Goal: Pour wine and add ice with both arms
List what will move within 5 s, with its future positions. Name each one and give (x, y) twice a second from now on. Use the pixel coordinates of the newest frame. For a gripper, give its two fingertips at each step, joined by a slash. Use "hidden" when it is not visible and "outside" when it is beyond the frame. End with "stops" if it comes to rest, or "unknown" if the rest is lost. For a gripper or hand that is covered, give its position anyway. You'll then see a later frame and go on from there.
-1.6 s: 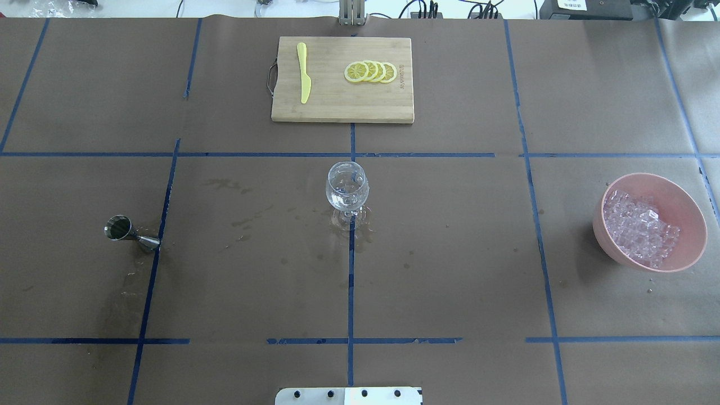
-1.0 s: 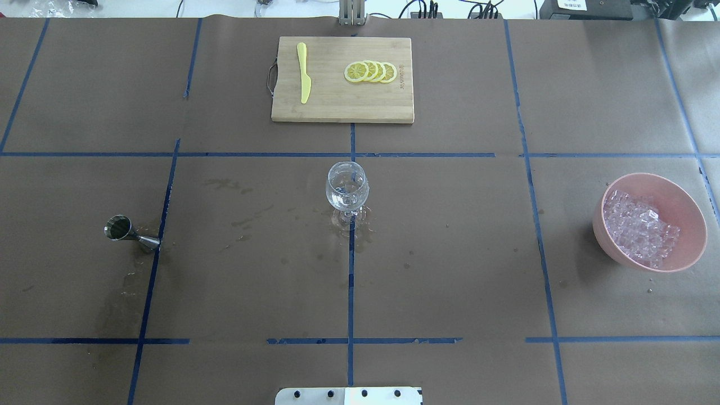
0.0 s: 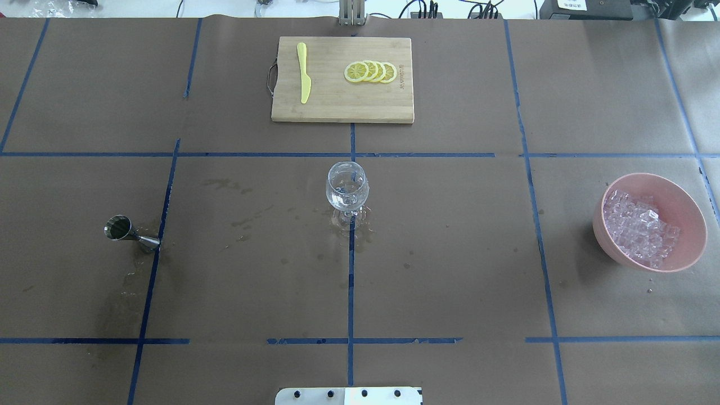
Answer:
robot's left gripper: outside outside outside (10, 125)/(43, 148) (53, 162)/(91, 180) (83, 201)/(125, 217) (96, 225)/(138, 240) (114, 233)/(154, 246) (127, 236)/(161, 246) (125, 235)/(156, 244) (124, 233)/(155, 242)

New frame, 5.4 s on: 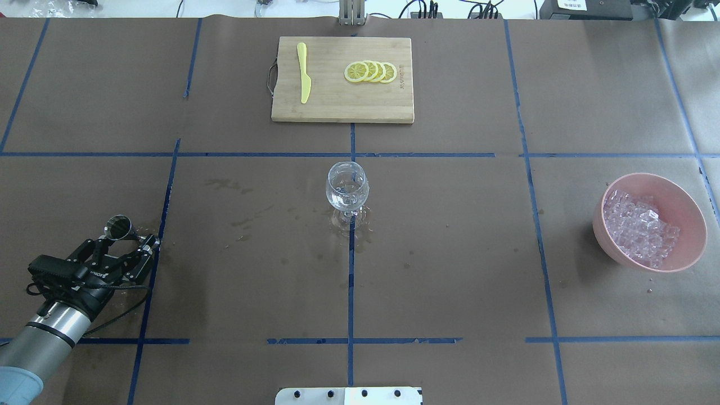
steel jigger: (130, 234) (130, 234) (129, 233) (130, 233) (130, 233) (130, 232) (129, 229) (133, 224) (156, 212) (204, 184) (248, 164)
robot's left gripper: (119, 229)/(151, 236) (122, 227)/(148, 234) (127, 228)/(145, 232) (128, 228)/(145, 232) (129, 228)/(146, 232) (130, 228)/(146, 232) (134, 228)/(143, 230) (134, 225)/(144, 227) (165, 208)/(175, 212) (211, 179)/(221, 184) (252, 162)/(263, 167)

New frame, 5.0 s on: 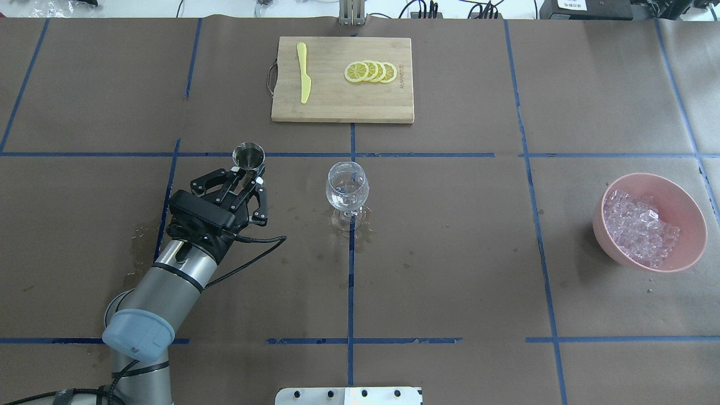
steel jigger: (250, 163) (280, 160) (304, 158) (310, 158) (310, 157) (306, 155) (304, 151) (303, 152) (302, 153) (300, 149) (267, 150)
robot's left gripper: (254, 162)/(264, 167) (285, 159)/(295, 164) (295, 156)/(304, 163) (300, 151)/(307, 159) (302, 147)/(308, 155) (301, 141)/(305, 150) (302, 137)/(303, 145) (302, 139)/(303, 147) (302, 140)/(303, 148) (300, 135)/(302, 143) (273, 131)/(276, 140)

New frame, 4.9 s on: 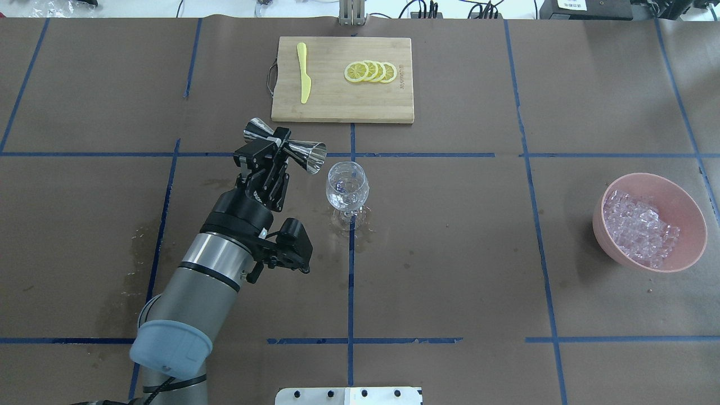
steel jigger: (286, 145) (212, 164) (138, 183) (107, 196) (95, 205) (83, 214) (93, 218) (107, 221) (121, 224) (131, 226) (132, 227)
robot's left gripper: (284, 130)/(287, 139) (218, 149)/(223, 157) (131, 169)/(140, 177) (106, 186)/(116, 195) (95, 201)/(105, 209) (94, 208)/(103, 215) (98, 219)/(106, 225) (123, 223)/(131, 228) (133, 223)/(141, 227) (140, 225)/(148, 229) (140, 226)/(148, 231)

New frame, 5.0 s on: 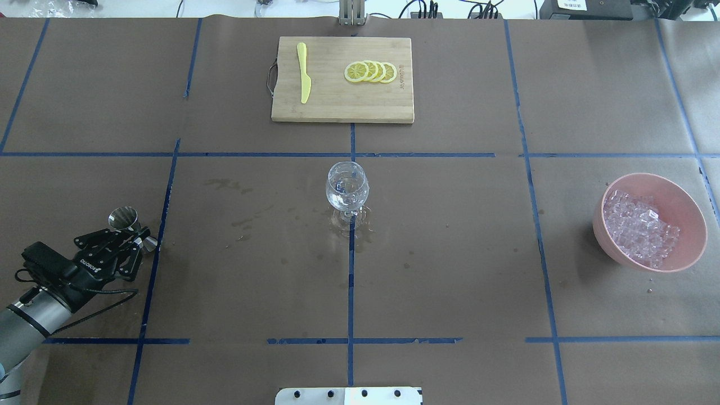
robot's left gripper: (140, 226)/(148, 231) (141, 228)/(149, 233) (141, 230)/(149, 234) (129, 226)/(154, 241) (123, 225)/(154, 244) (120, 221)/(154, 242) (112, 207)/(149, 227) (97, 173)/(136, 196) (57, 111)/(98, 137) outside/(9, 69) outside

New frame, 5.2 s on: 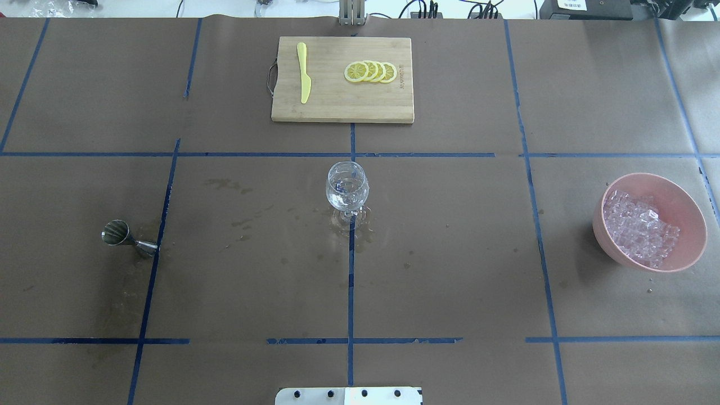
robot's right gripper: outside outside outside outside (652, 172)/(696, 172) (647, 203)/(682, 201) (639, 213)/(676, 203) (630, 223)/(661, 211) (631, 225)/(658, 215) (630, 223)/(647, 217) (632, 214)/(643, 210)

